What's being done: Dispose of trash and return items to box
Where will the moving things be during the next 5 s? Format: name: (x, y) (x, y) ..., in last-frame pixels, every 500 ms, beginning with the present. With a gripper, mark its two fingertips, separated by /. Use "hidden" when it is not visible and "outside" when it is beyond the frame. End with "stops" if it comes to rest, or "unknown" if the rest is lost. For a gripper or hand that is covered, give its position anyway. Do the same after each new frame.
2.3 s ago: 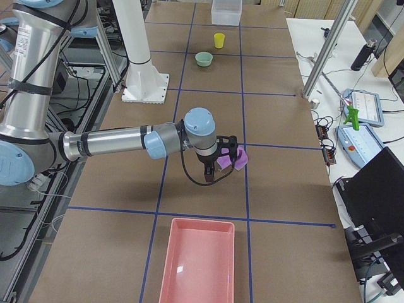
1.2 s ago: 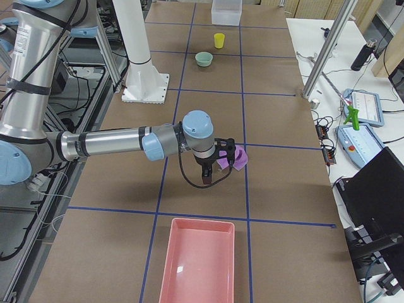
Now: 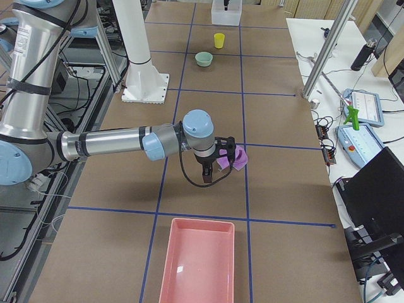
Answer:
yellow cup: (219, 40) (219, 40) (219, 40) (219, 40) (219, 40) (221, 36) (226, 21) (231, 7) (232, 1) (231, 1) (231, 7)
robot's left gripper: (225, 9)/(224, 14) (223, 21)/(223, 26) (224, 27)/(223, 32) (221, 31)/(220, 36) (219, 34)/(218, 39) (218, 38)/(218, 39) (220, 31)/(220, 31) (227, 11)/(227, 11) outside outside (228, 7)/(228, 7)
robot's right gripper: (210, 159)/(210, 179) (210, 159)/(210, 179) (210, 159)/(210, 179) (209, 160)/(209, 180) (209, 161)/(209, 181) (208, 163)/(208, 183) (208, 164)/(208, 184) (208, 163)/(208, 183) (208, 161)/(208, 180) (213, 160)/(215, 179) (217, 155)/(219, 173)

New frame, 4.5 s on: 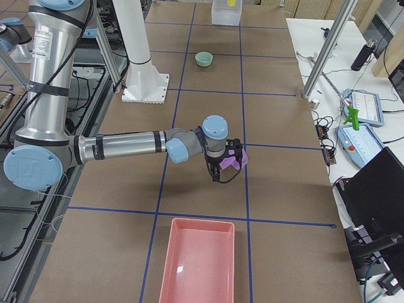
yellow cup: (231, 1) (231, 7) (229, 10) stops
purple cloth: (232, 158) (232, 158) (232, 158) (232, 158) (232, 158) (232, 158) (232, 158) (234, 156) (232, 165) (216, 201) (197, 235)
robot's left gripper: outside (228, 7)/(228, 7) (228, 9)/(228, 9) (227, 9)/(227, 10) (230, 5)/(230, 8) outside/(234, 1) outside/(235, 1) (228, 11)/(229, 15) (215, 30)/(217, 33) (210, 40)/(212, 43) (207, 45)/(209, 49)
robot's right gripper: (213, 160)/(215, 179) (217, 155)/(219, 173) (218, 155)/(220, 172) (218, 154)/(220, 171) (220, 150)/(222, 167) (226, 145)/(229, 161) (234, 145)/(236, 160) (236, 148)/(237, 151) (240, 150)/(240, 151) (216, 194)/(216, 194) (184, 249)/(184, 250)

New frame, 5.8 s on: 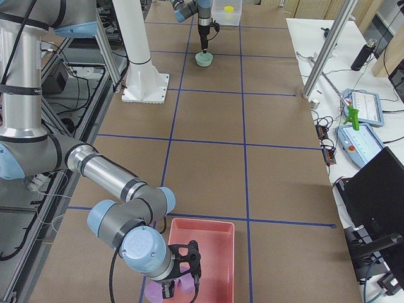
light green bowl: (204, 59) (204, 59) (205, 58) (216, 37) (227, 17) (228, 6) (224, 1) (223, 4) (222, 7) stops
purple cloth: (169, 286) (179, 286) (188, 286) stops
robot's left gripper: (202, 52)/(204, 55) (201, 56)/(202, 59) (202, 56)/(202, 56) (220, 32)/(220, 32) (229, 11)/(229, 11) outside outside outside outside outside outside
robot's right gripper: (174, 276)/(174, 277) (176, 264)/(177, 284) (177, 257)/(180, 289) (186, 246)/(189, 277) (210, 205)/(213, 231) (219, 186)/(221, 209) (223, 177)/(225, 199) (223, 175)/(226, 197) (223, 174)/(226, 196) (225, 169)/(227, 191) (224, 169)/(226, 190)

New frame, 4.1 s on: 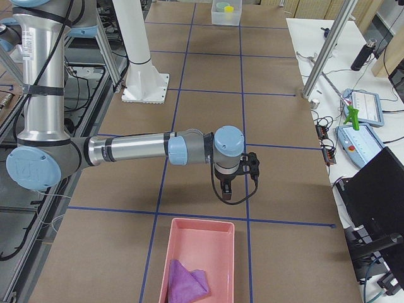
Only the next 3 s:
robot's right gripper: (224, 174)/(226, 195) (225, 169)/(227, 190) (224, 170)/(225, 191) (221, 172)/(223, 193) (220, 171)/(222, 191) (220, 168)/(222, 189) (219, 167)/(219, 188)

